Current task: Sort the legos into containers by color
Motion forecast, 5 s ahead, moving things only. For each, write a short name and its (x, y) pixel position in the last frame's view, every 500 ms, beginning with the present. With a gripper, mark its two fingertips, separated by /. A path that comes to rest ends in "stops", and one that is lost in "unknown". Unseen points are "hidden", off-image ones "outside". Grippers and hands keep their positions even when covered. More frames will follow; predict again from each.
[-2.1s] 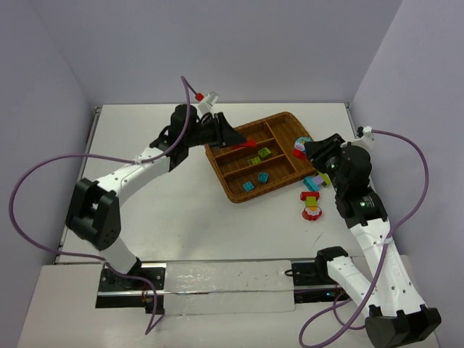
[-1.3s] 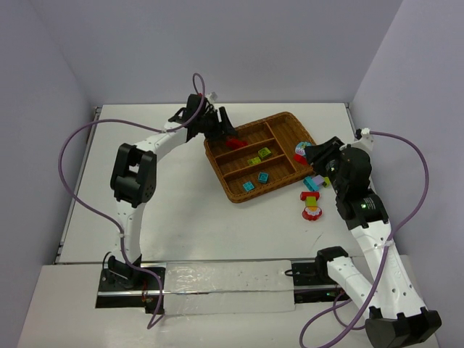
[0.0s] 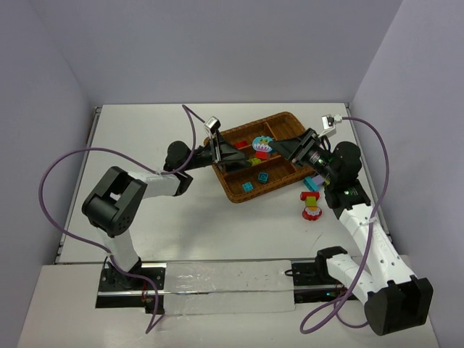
small red brick: (261, 154) (260, 155) (259, 156) (259, 156) (260, 156) (259, 158) (250, 151) (238, 136) (232, 138) (231, 146) (232, 146)
teal oval printed brick: (262, 144) (261, 145) (260, 146) (260, 146) (260, 146) (261, 145) (280, 137) (303, 138) (301, 148) (282, 159) (258, 174)
robot's left gripper: (251, 164)/(249, 156) (257, 163)/(254, 156) (259, 161)/(257, 157) (259, 160)/(258, 157) (260, 161)/(259, 158) (260, 161)/(259, 158) (255, 162)/(254, 161) (231, 121)/(235, 118) (225, 144)/(231, 142) (221, 144)/(237, 139) (215, 123)/(232, 118)
robot's right gripper: (270, 142)/(273, 144) (268, 144)/(271, 146) (267, 144)/(270, 146) (267, 143)/(269, 146) (264, 146)/(268, 149) (264, 145)/(267, 148) (276, 133)/(279, 138) (305, 140)/(311, 145) (303, 147)/(310, 152) (283, 158)/(290, 161) (253, 173)/(261, 175)

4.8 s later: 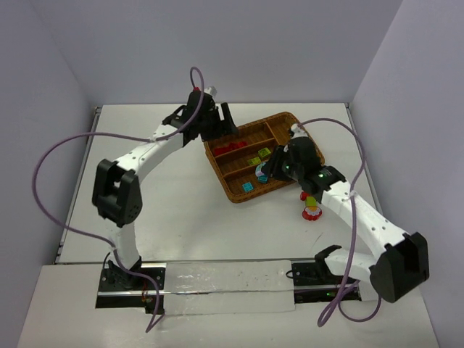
teal oval printed brick: (263, 170) (252, 178) (255, 181) stops
red flower brick: (312, 213) (312, 213) (312, 213) (305, 212) (297, 210) (288, 208) (285, 207) (285, 207) (284, 207) (281, 205) (278, 203)
rounded lime brick: (311, 202) (311, 202) (311, 202) hidden hidden hidden (294, 203) (294, 203) (294, 203) (291, 203) (289, 204)
long red brick: (310, 196) (310, 196) (310, 196) hidden hidden hidden hidden (301, 201) (301, 201) (298, 203) (296, 204)
robot's left gripper: (220, 136)/(237, 131) (213, 135)/(231, 130) (216, 137)/(234, 133) (215, 134)/(233, 130) (215, 136)/(233, 133) (218, 137)/(235, 134) (219, 138)/(236, 135) (220, 138)/(237, 136) (220, 139)/(237, 136) (224, 142)/(241, 140) (226, 143)/(243, 142)
robot's right gripper: (263, 169)/(271, 170) (244, 169)/(264, 172) (305, 157)/(318, 164) (304, 182)/(321, 195) (299, 191)/(317, 206) (278, 197)/(296, 208) (286, 192)/(305, 203) (294, 191)/(309, 198) (290, 190)/(300, 193) (289, 183)/(310, 193) (284, 197)/(304, 207)

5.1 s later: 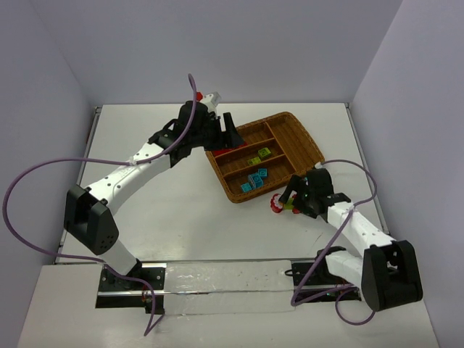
red flower brick: (277, 203) (274, 201) (272, 200) (272, 203) (275, 207) (275, 207) (271, 207) (262, 204) stops
rounded lime brick: (288, 204) (285, 203) (282, 202) (283, 202) (283, 201) (284, 201) (281, 202) (273, 204) stops
long red brick: (296, 204) (292, 205) (290, 205) (290, 203) (290, 198) (290, 198) (288, 201) (281, 205) stops
robot's left gripper: (226, 144)/(243, 142) (231, 144)/(248, 143) (234, 143)/(251, 142) (235, 144)/(252, 143) (236, 144)/(253, 143) stops
robot's right gripper: (280, 200)/(299, 210) (283, 202)/(295, 209) (284, 208)/(292, 212) (286, 209)/(294, 213) (289, 209)/(289, 209) (282, 193)/(301, 201) (277, 192)/(296, 199) (265, 204)/(283, 208) (272, 207)/(284, 210) (274, 210)/(282, 211) (277, 210)/(282, 211)

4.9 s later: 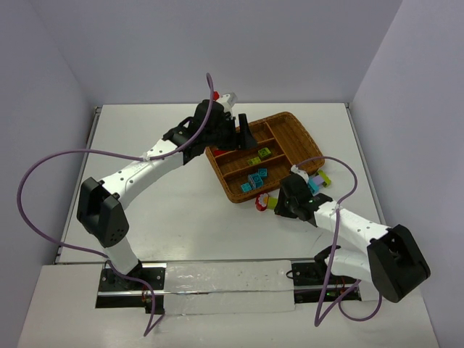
red flower brick: (262, 202) (264, 198) (263, 182) (261, 182) (261, 182) (261, 181) (260, 183) (254, 176) (245, 166) stops
rounded lime brick: (273, 203) (275, 200) (276, 186) (274, 185) (274, 184) (274, 183) (273, 186) (266, 179) (258, 170) stops
long red brick: (280, 206) (283, 202) (284, 187) (283, 187) (283, 186) (283, 186) (281, 189) (275, 182) (268, 172) stops
robot's left gripper: (239, 145)/(256, 144) (228, 134)/(245, 132) (240, 159)/(251, 156) (253, 179)/(259, 176) (258, 182)/(265, 179) (261, 181)/(264, 180) (260, 183)/(264, 181) (251, 169)/(253, 170) (246, 165)/(246, 166) stops
robot's right gripper: (276, 210)/(282, 211) (279, 208)/(284, 209) (278, 193)/(283, 194) (277, 193)/(282, 194) (276, 192)/(282, 193) (276, 192)/(282, 193) (271, 192)/(290, 196) (274, 178)/(292, 179) (264, 180)/(277, 174) (259, 175)/(267, 169) (257, 171)/(261, 167)

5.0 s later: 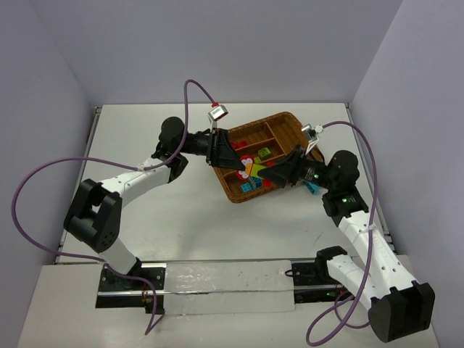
red flower brick: (245, 167) (245, 167) (229, 155) (235, 136) (230, 139) (228, 137) (224, 146) (223, 145) hidden (223, 145) (223, 145)
rounded lime brick: (258, 170) (258, 171) (263, 176) (284, 170) (291, 173) (291, 173) (291, 173) (288, 173) (275, 176) (265, 177) (260, 178)
long red brick: (268, 174) (268, 175) (273, 181) (289, 177) (297, 180) (297, 180) (296, 180) (294, 180) (283, 182) (275, 181) (272, 181)
robot's left gripper: (247, 166)/(245, 167) (247, 166)/(246, 167) (231, 155)/(230, 155) (234, 133)/(238, 132) (229, 138)/(234, 135) (223, 138)/(230, 136) (217, 144)/(232, 139) (225, 124)/(240, 121) (251, 163)/(256, 163) (234, 165)/(238, 173) (232, 178)/(238, 195)
robot's right gripper: (258, 171)/(262, 167) (255, 172)/(257, 169) (261, 177)/(264, 174) (284, 169)/(291, 171) (289, 172)/(297, 174) (290, 172)/(297, 174) (289, 172)/(296, 174) (289, 172)/(296, 174) (273, 176)/(279, 176) (261, 178)/(265, 178) (258, 178)/(262, 180)

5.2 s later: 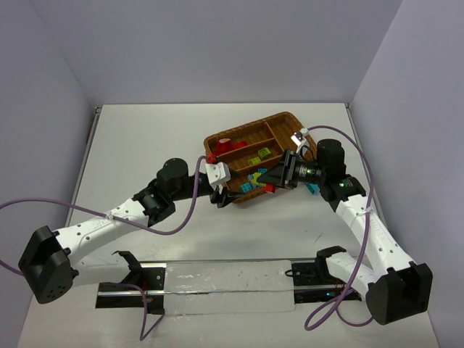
rounded lime brick: (259, 179) (258, 180) (258, 181) (258, 182) (258, 182) (258, 178) (257, 163) (257, 148) hidden hidden hidden
long red brick: (271, 182) (271, 182) (271, 184) (270, 184) (270, 185) (274, 184) (287, 182) (300, 179) (306, 179) stops
small lime brick: (254, 161) (254, 161) (254, 161) (254, 161) (254, 161) (254, 161) (254, 161) (254, 161) (254, 161) (248, 163) (235, 167)
robot's left gripper: (240, 174)/(245, 193) (248, 169)/(253, 189) (250, 170)/(253, 190) (253, 174)/(255, 193) (256, 176)/(257, 192) (257, 179)/(257, 189) (248, 178)/(249, 187) (259, 149)/(263, 156) (251, 143)/(259, 146) (241, 153)/(252, 156) (236, 153)/(254, 157)
robot's right gripper: (258, 178)/(261, 180) (258, 179)/(261, 181) (257, 181)/(260, 183) (256, 182)/(259, 184) (256, 182)/(258, 184) (256, 183)/(259, 184) (260, 184)/(263, 186) (290, 171)/(297, 174) (299, 171)/(307, 174) (298, 171)/(306, 175) (296, 174)/(304, 177)

